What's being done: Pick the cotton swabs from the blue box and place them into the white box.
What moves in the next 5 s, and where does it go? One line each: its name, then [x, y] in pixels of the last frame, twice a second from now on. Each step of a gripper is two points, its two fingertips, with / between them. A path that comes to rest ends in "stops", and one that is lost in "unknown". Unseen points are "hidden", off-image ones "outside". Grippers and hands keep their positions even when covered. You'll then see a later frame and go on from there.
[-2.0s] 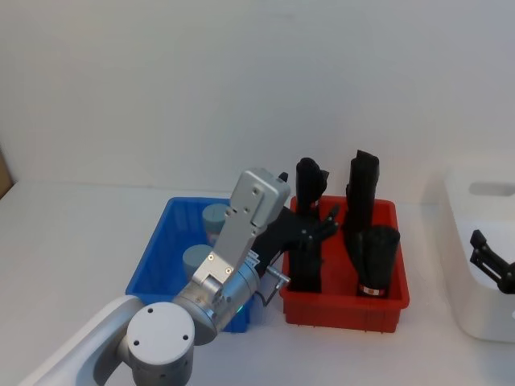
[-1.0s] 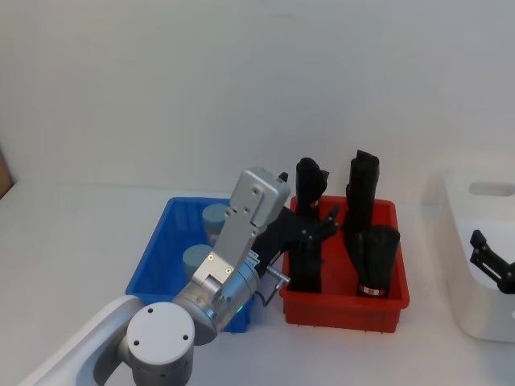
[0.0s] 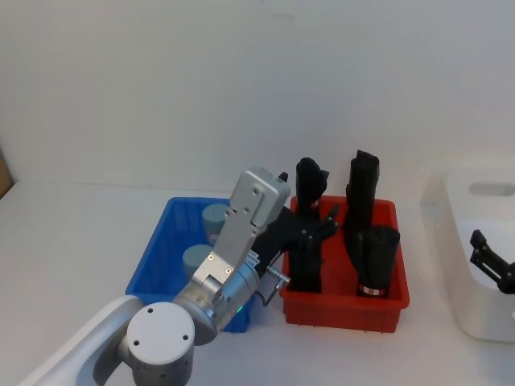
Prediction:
robot's right gripper: [474, 236]/outside [474, 236]/outside [469, 237]/outside [460, 257]/[510, 234] [443, 270]/[489, 239] [415, 272]/[460, 239] [394, 277]/[439, 247] [380, 276]/[425, 251] [363, 272]/[409, 251] [346, 261]/[391, 242] [344, 250]/[378, 236]

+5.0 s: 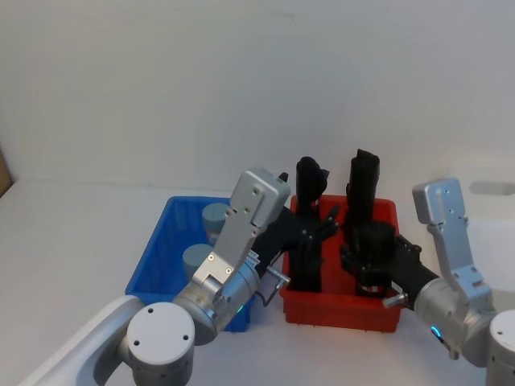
black garbage bag roll with label: [374, 259] [373, 254] [414, 193] [456, 133] [501, 125] [513, 140] [513, 150] [492, 224] [481, 237] [486, 241] [488, 243]
robot's left gripper: [284, 181]/[333, 211] [284, 181]/[333, 211] [284, 181]/[333, 211] [284, 181]/[333, 211] [284, 181]/[333, 211] [284, 181]/[333, 211] [284, 181]/[333, 211] [282, 181]/[331, 211] [231, 187]/[282, 211] [176, 207]/[228, 221] [168, 223]/[216, 236]
robot's right gripper: [344, 250]/[378, 236] [353, 239]/[376, 231] [382, 183]/[405, 178] [447, 98]/[473, 97] [495, 94]/outside [513, 108]/outside outside [507, 102]/outside stops

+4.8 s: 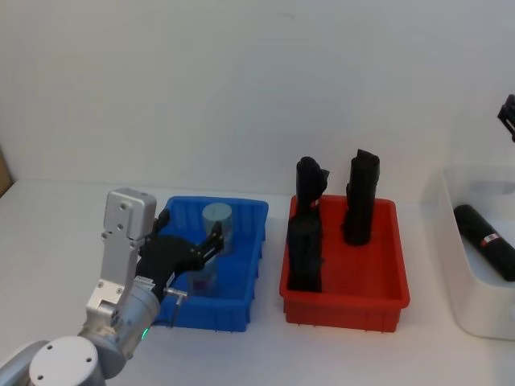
cotton swab jar with light blue lid: [201, 269] [201, 269] [201, 269] [201, 269] [201, 269] [198, 268] [196, 268] [197, 265] [205, 237] [223, 195] [252, 168]
robot's left gripper: [166, 218]/[216, 231] [172, 230]/[217, 244] [171, 240]/[214, 255] [172, 246]/[213, 260] [175, 250]/[215, 264] [177, 251]/[215, 264] [182, 253]/[209, 262] [183, 250]/[210, 260] [187, 220]/[215, 229] [202, 172]/[233, 181] [232, 149]/[264, 159]
robot's right gripper: [508, 102]/outside [508, 102]/outside [508, 102]/outside [508, 102]/outside [508, 102]/outside [508, 102]/outside [508, 102]/outside [508, 102]/outside [507, 102]/outside [480, 102]/outside [438, 120]/[489, 111]

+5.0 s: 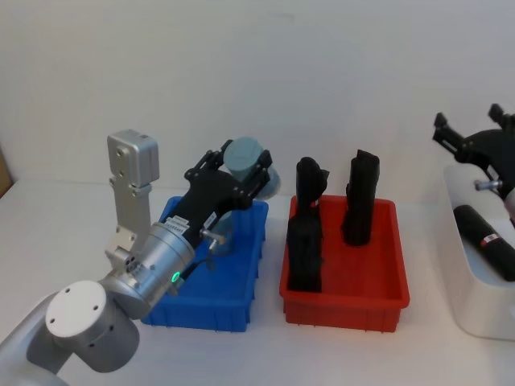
cotton swab jar with light blue lid: [252, 168] [273, 165] [286, 162] [300, 159] [320, 158] [329, 161] [331, 167] [332, 171] stops
robot's left gripper: [232, 149]/[264, 159] [255, 145]/[287, 156] [268, 140]/[300, 152] [283, 135]/[316, 152] [308, 134]/[342, 154] [318, 136]/[351, 157] [319, 143]/[352, 163] [318, 147]/[351, 168] stops
robot's right gripper: [438, 120]/[489, 111] [397, 150]/[443, 127] [367, 188]/[404, 150] [359, 197]/[393, 153] [352, 196]/[386, 151] [341, 214]/[372, 168] [332, 213]/[364, 167] [326, 210]/[357, 164] [321, 210]/[352, 164] [320, 203]/[346, 165] [323, 198]/[343, 170]

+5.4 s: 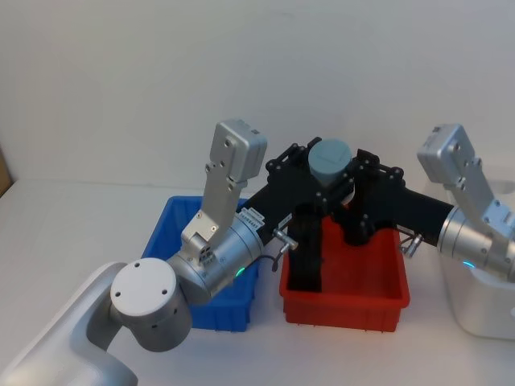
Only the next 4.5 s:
cotton swab jar with light blue lid: [332, 172] [331, 170] [349, 160] [394, 143] [430, 133] hidden hidden hidden [475, 253] [478, 258]
robot's right gripper: [323, 198]/[342, 169] [322, 198]/[342, 170] [338, 187]/[359, 160] [379, 166]/[405, 144] [439, 154]/[470, 139] [495, 160]/outside outside outside [494, 160]/outside [479, 159]/outside

